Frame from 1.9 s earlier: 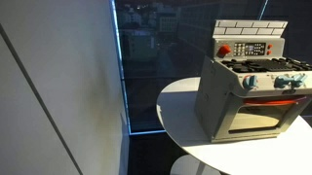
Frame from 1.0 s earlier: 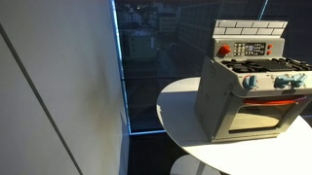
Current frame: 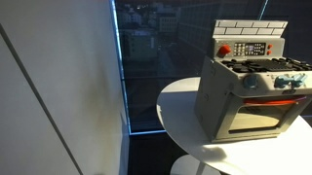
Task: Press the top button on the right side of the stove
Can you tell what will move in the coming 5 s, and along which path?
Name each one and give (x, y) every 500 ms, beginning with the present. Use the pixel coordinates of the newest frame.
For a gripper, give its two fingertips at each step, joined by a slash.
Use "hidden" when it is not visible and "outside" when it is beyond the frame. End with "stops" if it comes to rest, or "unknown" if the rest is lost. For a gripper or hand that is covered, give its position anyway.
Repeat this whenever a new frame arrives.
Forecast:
black robot gripper: outside outside outside outside outside outside (302, 33)/(310, 36) (287, 39)/(310, 41) (277, 43)/(306, 46) (275, 45)/(302, 48) (273, 47)/(301, 50)

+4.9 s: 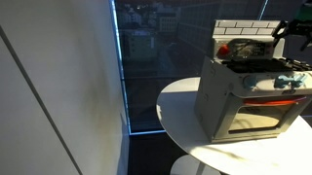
black robot gripper: (273, 47)/(301, 50) (273, 47)/(301, 50) (273, 47)/(300, 50) (272, 47)/(299, 51) (271, 47)/(298, 51) (271, 48)/(297, 51) (271, 48)/(296, 52) (271, 48)/(297, 52) (271, 51)/(299, 54) (274, 52)/(302, 55) (280, 52)/(308, 54)

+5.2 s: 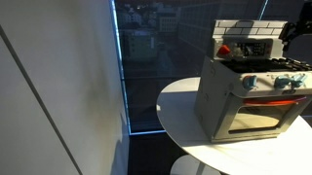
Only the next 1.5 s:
black robot gripper: (284, 51)/(310, 53) (307, 48)/(310, 50) outside outside

